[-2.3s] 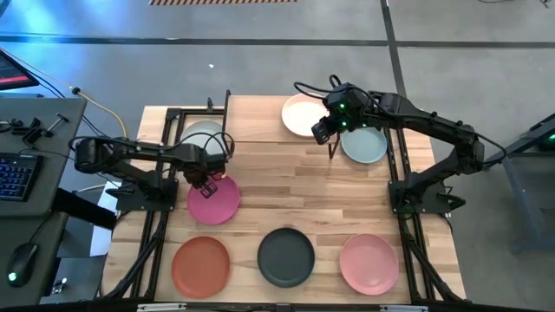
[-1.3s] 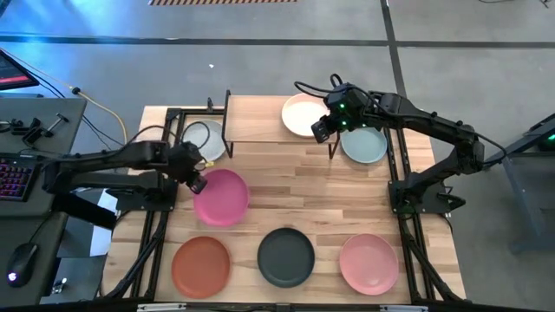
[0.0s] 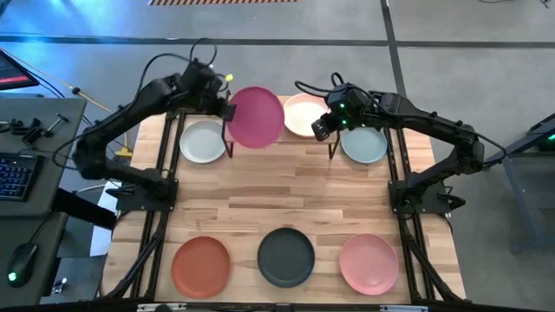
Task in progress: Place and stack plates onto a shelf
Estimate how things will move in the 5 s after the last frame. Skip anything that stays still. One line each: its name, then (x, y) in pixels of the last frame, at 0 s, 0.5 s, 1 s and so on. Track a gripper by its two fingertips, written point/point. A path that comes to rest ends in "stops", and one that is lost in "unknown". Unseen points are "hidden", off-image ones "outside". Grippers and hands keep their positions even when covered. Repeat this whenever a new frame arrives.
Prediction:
robot's left gripper: (230, 108)/(230, 108) (230, 100)/(230, 100) (232, 102)/(232, 102) (228, 101)/(229, 101) (231, 98)/(233, 99) (225, 102)/(227, 103) (201, 119)/(203, 121) (192, 148)/(194, 149) (194, 154)/(196, 155) (202, 157)/(206, 160) (204, 160)/(207, 164)

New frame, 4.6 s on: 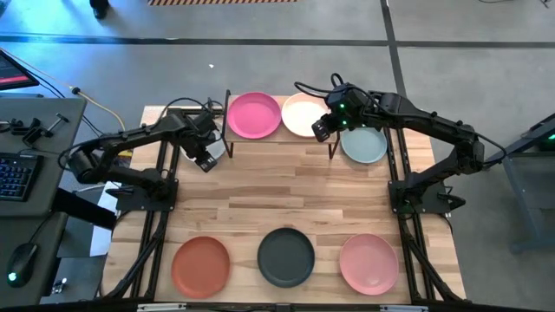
robot's left gripper: (202, 158)/(205, 162) (205, 161)/(208, 164) (201, 162)/(204, 166) (195, 159)/(199, 163) (192, 157)/(198, 158) (182, 151)/(187, 150) (182, 153)/(187, 151) (183, 155)/(188, 154) (185, 154)/(187, 153) (186, 149)/(187, 149) (182, 144)/(182, 144)

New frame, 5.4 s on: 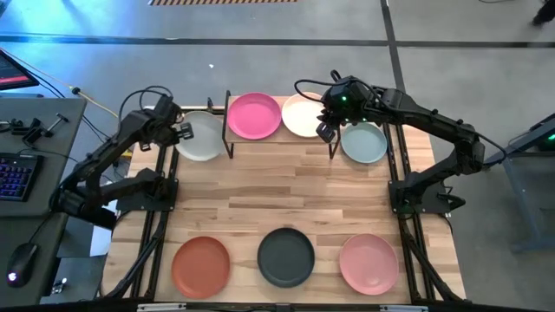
light grey plate: (200, 135) (192, 118) (195, 97) (204, 86) (212, 86) (219, 93) (232, 101) (251, 98) (257, 100) (257, 108) (255, 110)
robot's left gripper: (174, 142)/(174, 142) (169, 132)/(169, 132) (174, 112)/(174, 112) (186, 100)/(186, 100) (189, 100)/(189, 100) (196, 105)/(196, 105) (211, 112)/(211, 112) (231, 111)/(231, 111) (236, 113)/(236, 113) (234, 120)/(235, 120) (229, 115)/(230, 114)
robot's right gripper: (318, 117)/(321, 113) (318, 117)/(321, 113) (318, 117)/(321, 113) (321, 113)/(324, 109) (322, 110)/(326, 107) (322, 110)/(326, 107) (323, 109)/(326, 105) (328, 96)/(332, 92) (331, 91)/(334, 87) (332, 94)/(335, 90) (333, 96)/(337, 92)

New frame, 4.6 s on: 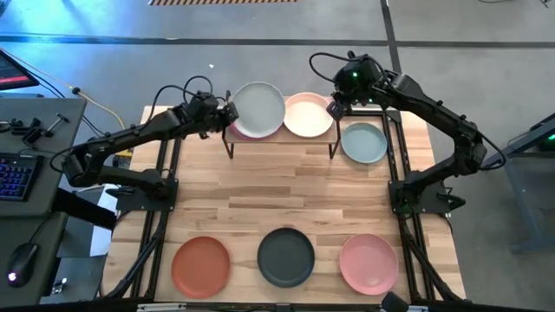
robot's left gripper: (234, 119)/(234, 119) (227, 113)/(229, 112) (229, 114)/(231, 112) (226, 115)/(229, 114) (231, 132)/(233, 132) (237, 152)/(239, 152) (238, 171)/(239, 173) (232, 181)/(234, 183) (226, 186)/(228, 189) stops
robot's right gripper: (332, 94)/(335, 90) (333, 96)/(337, 92) (332, 97)/(336, 93) (337, 106)/(340, 102) (330, 134)/(333, 131) (319, 162)/(322, 157) (297, 199)/(302, 190) (294, 222)/(298, 213) (292, 231)/(295, 221) (292, 236)/(294, 226) (291, 236)/(294, 228)

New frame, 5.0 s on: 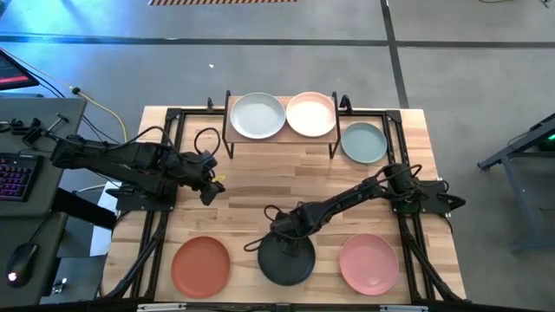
black plate: (286, 256) (285, 257) (284, 249) (287, 223) (290, 192) (293, 162) (309, 114) (313, 102) (310, 107) (311, 110) (312, 115)
robot's left gripper: (222, 187)/(224, 190) (222, 187)/(223, 190) (222, 187)/(223, 190) (222, 187)/(223, 190) (223, 183)/(225, 185) (227, 160)/(230, 162) (228, 142)/(231, 144) (224, 133)/(227, 134) stops
robot's right gripper: (291, 236)/(294, 228) (295, 232)/(295, 231) (294, 223)/(294, 223) (297, 205)/(297, 205) (301, 187)/(301, 187) (313, 142)/(313, 142) (335, 93)/(335, 93) (334, 91)/(334, 91) (333, 96)/(333, 96) stops

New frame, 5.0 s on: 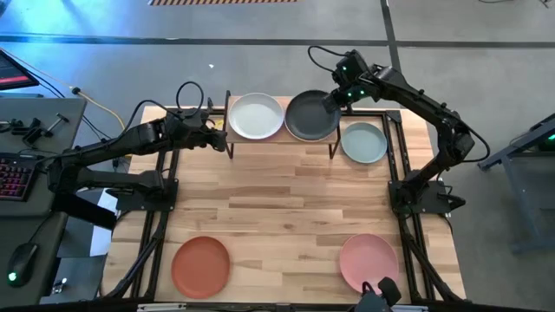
robot's right gripper: (332, 99)/(335, 97) (331, 97)/(335, 95) (348, 118)/(352, 115) (358, 150)/(362, 146) (358, 162)/(361, 159) (356, 162)/(356, 156) (356, 162)/(355, 157) (360, 164)/(360, 160) (362, 166)/(362, 162) (361, 167)/(361, 163) (363, 162)/(364, 162)

